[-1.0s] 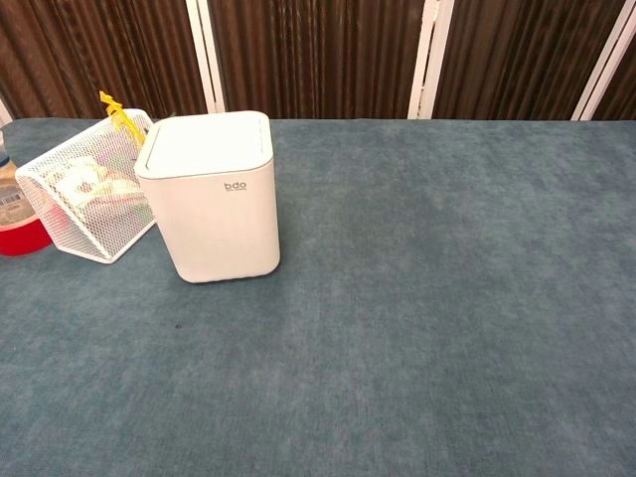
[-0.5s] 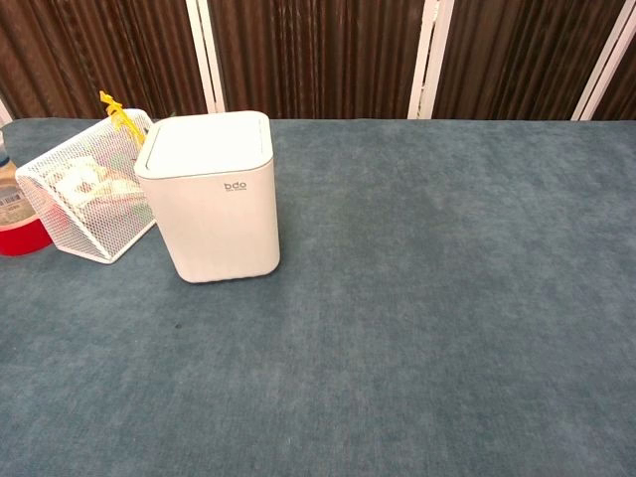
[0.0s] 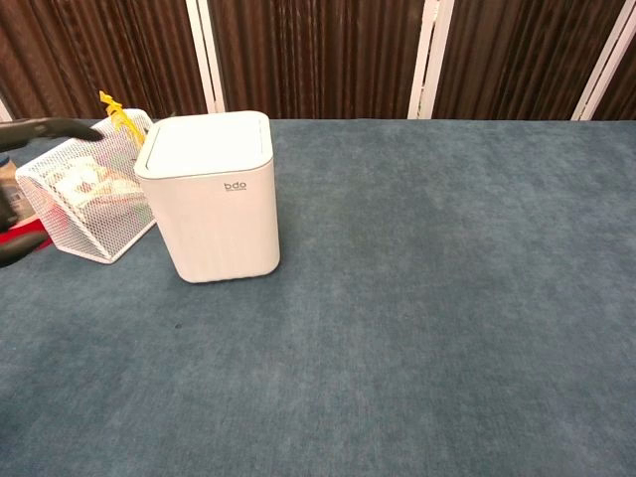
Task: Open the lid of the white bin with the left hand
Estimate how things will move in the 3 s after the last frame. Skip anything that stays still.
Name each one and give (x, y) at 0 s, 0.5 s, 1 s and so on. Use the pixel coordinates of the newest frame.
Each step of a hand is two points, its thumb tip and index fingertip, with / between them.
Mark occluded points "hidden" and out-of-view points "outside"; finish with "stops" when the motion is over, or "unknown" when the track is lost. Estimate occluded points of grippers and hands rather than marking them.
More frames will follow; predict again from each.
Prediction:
white bin with hinged lid: (211, 195) (211, 195) (211, 195) (212, 196) (213, 183) (212, 162) (212, 162)
left robot hand: (48, 235)/(102, 137) (169, 220)/(209, 144) (205, 226)/(243, 153) (199, 235)/(237, 158) (169, 216)/(217, 131) (122, 180)/(184, 84) outside

